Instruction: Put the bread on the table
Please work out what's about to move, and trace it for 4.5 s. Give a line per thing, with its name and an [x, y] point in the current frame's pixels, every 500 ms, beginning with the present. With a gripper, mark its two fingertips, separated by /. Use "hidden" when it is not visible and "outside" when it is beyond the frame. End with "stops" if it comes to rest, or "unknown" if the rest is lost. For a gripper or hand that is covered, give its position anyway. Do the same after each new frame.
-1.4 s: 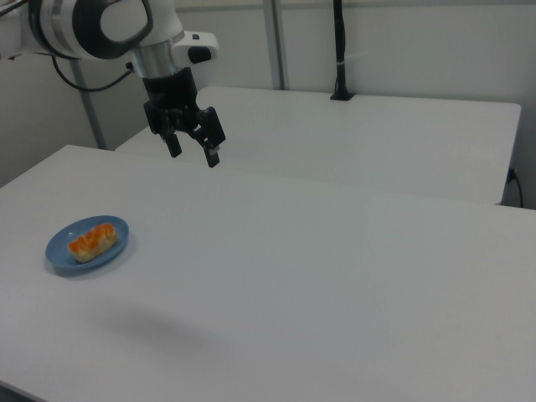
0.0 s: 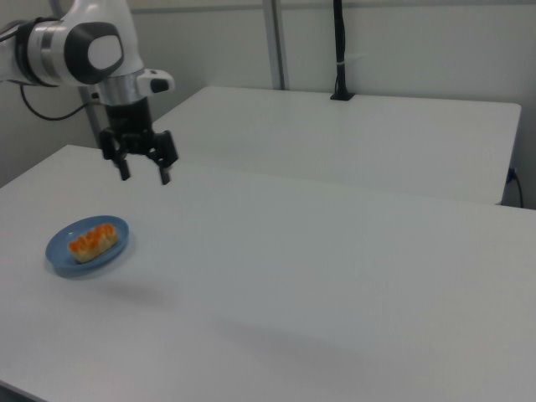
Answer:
bread: [93, 242] [93, 242] [93, 242] [93, 242] [93, 240] [101, 237] [138, 233] [175, 229] [203, 226] [203, 226]
gripper: [166, 182]/[129, 179] [101, 200]/[68, 193] [88, 229]/[62, 221] [94, 232]/[70, 223] [100, 245]/[78, 237] [102, 235]/[94, 232] [169, 202]/[160, 200] [202, 225]/[192, 224] [215, 224]/[189, 221] [214, 183]/[184, 174]

